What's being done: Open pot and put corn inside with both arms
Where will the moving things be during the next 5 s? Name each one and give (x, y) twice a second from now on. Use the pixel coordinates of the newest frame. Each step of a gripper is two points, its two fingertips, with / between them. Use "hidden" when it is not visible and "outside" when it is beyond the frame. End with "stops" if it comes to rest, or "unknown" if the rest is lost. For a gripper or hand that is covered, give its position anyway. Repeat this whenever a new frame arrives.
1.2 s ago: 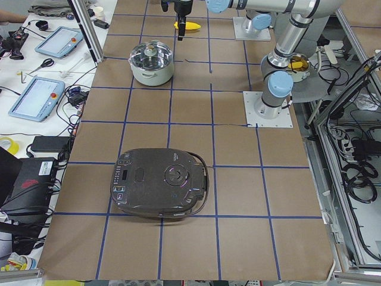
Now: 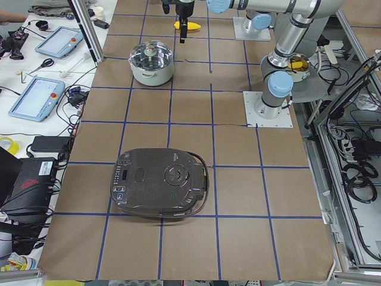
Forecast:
left gripper: (182, 44)/(183, 39) (182, 44)/(183, 39) (182, 44)/(183, 39) (182, 44)/(183, 39) (180, 44)/(181, 40) (168, 48)/(168, 44) (156, 52)/(157, 47) (150, 53)/(151, 48) stops

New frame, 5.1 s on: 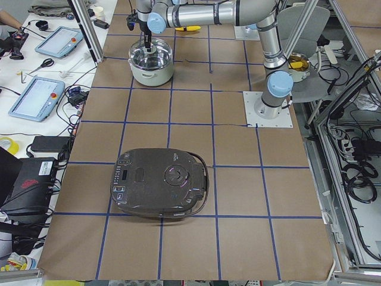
glass pot lid: (151, 53) (150, 60) (150, 69) (155, 89) (159, 102) (163, 112) (166, 120) stops
yellow corn cob: (188, 26) hidden hidden hidden hidden hidden (152, 62) stops
left gripper: (148, 52)/(149, 48) (148, 59)/(148, 55) (147, 67)/(148, 63) (152, 87)/(152, 83) (156, 100)/(156, 96) (160, 111)/(160, 106) (162, 118)/(163, 113) (161, 115)/(161, 110) (159, 112)/(160, 106) (159, 103)/(159, 97) (160, 67)/(161, 62)
right gripper: (185, 30)/(185, 26) (177, 26)/(177, 22) (168, 22)/(168, 18) (152, 28)/(152, 24) (147, 33)/(147, 29) (147, 39)/(147, 34) (146, 43)/(147, 38) outside outside outside outside

